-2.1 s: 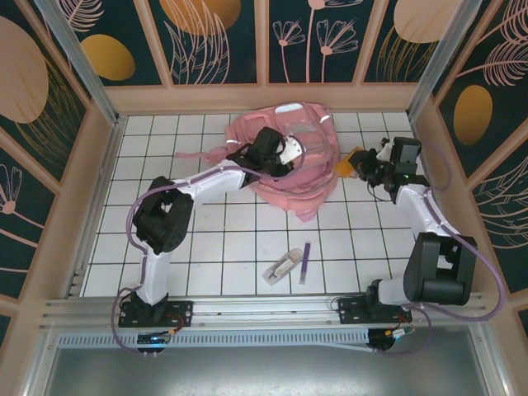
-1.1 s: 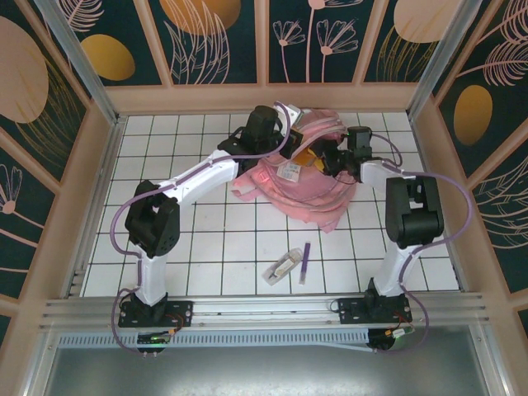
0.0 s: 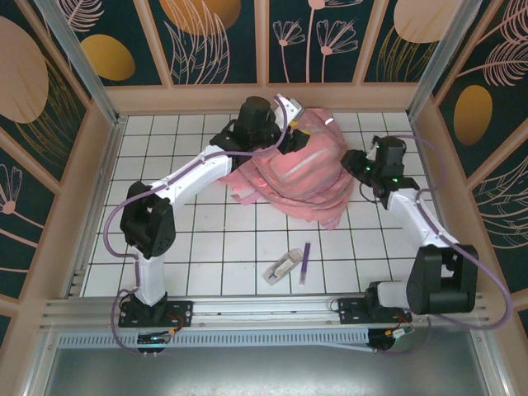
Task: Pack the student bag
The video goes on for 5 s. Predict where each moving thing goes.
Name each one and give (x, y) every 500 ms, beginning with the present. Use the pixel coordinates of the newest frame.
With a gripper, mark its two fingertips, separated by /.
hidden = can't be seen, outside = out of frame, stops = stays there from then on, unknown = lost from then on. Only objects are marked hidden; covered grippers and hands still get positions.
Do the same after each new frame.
pink backpack: (295, 167) (295, 166) (279, 158) (276, 157) (272, 154) (259, 170) (250, 177) (250, 167) (250, 167) (254, 165) (257, 164)
robot's left gripper: (296, 122)/(307, 133) (271, 130)/(282, 138) (255, 167)/(263, 174) (248, 171)/(252, 184) (256, 170)/(256, 170) (263, 191)/(263, 191) (252, 201)/(258, 220) (252, 204)/(252, 204) (254, 191)/(261, 200) (256, 192)/(264, 203) (261, 189)/(261, 189)
robot's right gripper: (344, 158)/(351, 163) (334, 176)/(340, 180) (320, 158)/(324, 161) (321, 140)/(327, 143) (307, 165)/(314, 167) (288, 162)/(293, 165) (296, 167)/(303, 169) (273, 202)/(280, 199) (273, 197)/(274, 196) (277, 205)/(277, 205) (281, 204)/(289, 198)

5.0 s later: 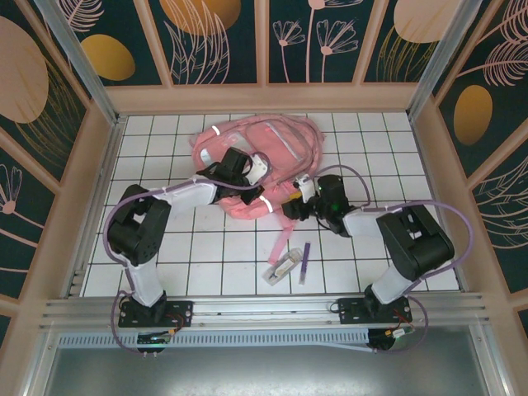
pink backpack: (257, 164) (259, 166) (258, 167) (262, 156) (266, 148) (267, 146) stops
robot's left gripper: (261, 189)/(261, 189) (264, 188)/(264, 188) (257, 186)/(257, 186) (240, 179)/(240, 179) (217, 132)/(240, 137) (217, 171)/(237, 156) (233, 171)/(246, 157) (240, 168)/(240, 168) (243, 161)/(243, 161) (246, 157)/(246, 156) (247, 155)/(247, 155)
robot's right gripper: (281, 204)/(290, 198) (275, 185)/(284, 179) (286, 181)/(286, 181) (305, 180)/(305, 180) (258, 189)/(258, 189) (278, 155)/(306, 154) (277, 152)/(298, 153) (267, 180)/(284, 180) (274, 177)/(290, 179) (278, 170)/(290, 175) (279, 165)/(294, 174)

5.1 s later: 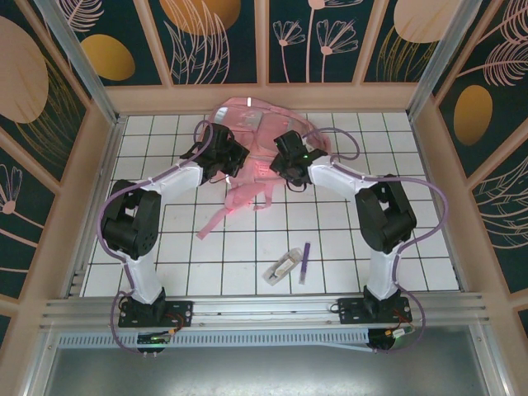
pink backpack: (264, 144) (263, 143) (252, 148) (251, 152) (249, 153) (247, 154) (246, 155) (246, 157) (247, 159) (239, 159) (236, 166)
robot's left gripper: (247, 155)/(247, 155) (247, 155)/(247, 155) (229, 160)/(229, 160) (213, 157)/(219, 152) (209, 169)/(218, 161) (216, 172)/(224, 163) (212, 180)/(230, 161) (217, 169)/(218, 169) (218, 172)/(219, 171) (197, 162)/(203, 161) (186, 151)/(197, 146)
robot's right gripper: (279, 166)/(292, 174) (288, 169)/(289, 169) (300, 170)/(300, 170) (268, 186)/(268, 186) (245, 185)/(246, 185) (237, 185)/(237, 185) (231, 185)/(232, 185) (238, 187)/(238, 187) (287, 177)/(287, 177) (263, 180)/(263, 180) (229, 205)/(229, 205)

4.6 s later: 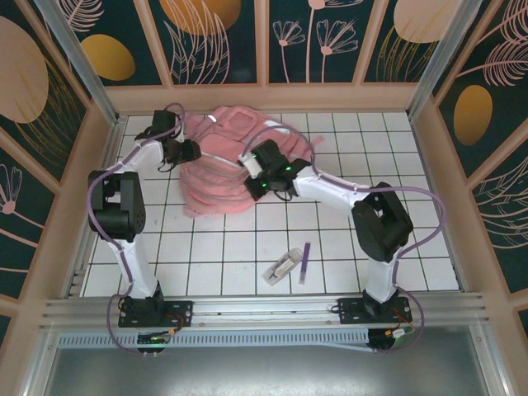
robot's left gripper: (189, 157)/(197, 155) (191, 156)/(201, 151) (198, 172)/(207, 166) (196, 190)/(203, 186) (198, 191)/(205, 189) (224, 152)/(237, 155) (245, 169)/(260, 173) (256, 162)/(256, 162) (262, 159)/(262, 159) stops
robot's right gripper: (249, 185)/(249, 185) (228, 204)/(228, 204) (225, 201)/(225, 201) (259, 198)/(259, 198) (278, 175)/(279, 175) (307, 157)/(319, 158) (310, 147)/(324, 150) (293, 163)/(304, 161) (272, 173)/(277, 160) (263, 177)/(263, 177) (239, 199)/(240, 191)

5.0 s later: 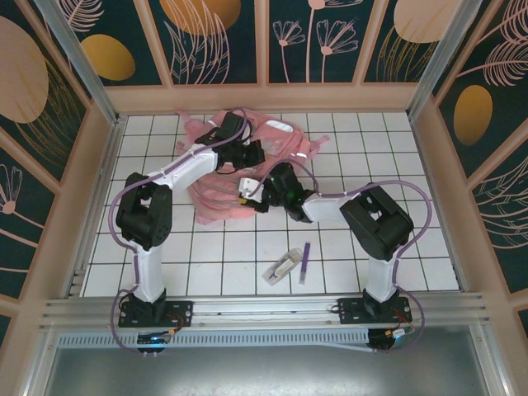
robot's left gripper: (262, 158)/(262, 158) (266, 150)/(266, 150) (262, 147)/(270, 146) (240, 181)/(248, 183) (241, 191)/(249, 195) (236, 190)/(243, 193) (239, 194)/(245, 198) (232, 185)/(241, 191) (231, 189)/(238, 200) (231, 177)/(237, 188) (238, 182)/(240, 189)
robot's right gripper: (239, 199)/(241, 191) (272, 190)/(277, 180) (279, 150)/(287, 155) (272, 166)/(280, 171) (269, 168)/(280, 174) (268, 168)/(280, 175) (266, 166)/(281, 174) (257, 161)/(273, 169) (261, 172)/(262, 172) (261, 161)/(261, 162) (260, 158)/(260, 159)

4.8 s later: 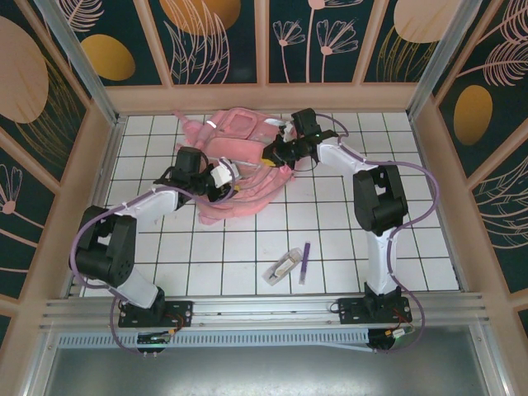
robot's left gripper: (235, 179)/(238, 187) (236, 184)/(239, 192) (222, 175)/(228, 181) (234, 180)/(237, 182) (234, 178)/(237, 182) (237, 179)/(241, 185) (231, 181)/(236, 186) (221, 186)/(228, 192) (223, 179)/(230, 185) (228, 188)/(231, 191) (226, 193)/(228, 196)
robot's right gripper: (260, 160)/(260, 160) (260, 157)/(260, 158) (260, 155)/(260, 156) (259, 152)/(259, 152) (257, 148)/(257, 148) (255, 151)/(255, 151) (254, 155)/(254, 155) stops

